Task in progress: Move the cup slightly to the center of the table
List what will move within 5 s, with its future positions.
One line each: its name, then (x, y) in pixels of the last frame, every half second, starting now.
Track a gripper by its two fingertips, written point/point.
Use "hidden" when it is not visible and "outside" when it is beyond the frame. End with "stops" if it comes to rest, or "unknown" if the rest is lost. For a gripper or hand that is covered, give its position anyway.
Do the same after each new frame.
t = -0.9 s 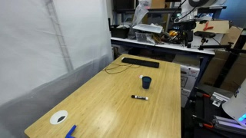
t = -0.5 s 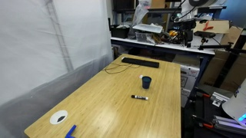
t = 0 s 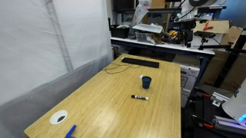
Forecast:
gripper: (186, 45)/(189, 47) (184, 46)/(187, 48) (169, 51)/(174, 55) (160, 55)/(164, 58) (160, 55)/(164, 58) (156, 60)/(157, 63) (153, 69)/(152, 74) (150, 71)/(148, 76) (148, 76)/(146, 80) (147, 78)/(145, 80) (145, 79)/(145, 79)

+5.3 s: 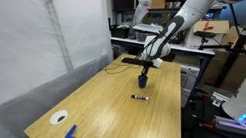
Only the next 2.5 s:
dark blue cup: (143, 81) (138, 80) (132, 80) (128, 86) stops
gripper: (144, 79)/(143, 79) (138, 78)/(138, 79) (132, 78)/(132, 78) (128, 84)/(128, 84) (127, 84)/(127, 86) (127, 80)/(126, 85)

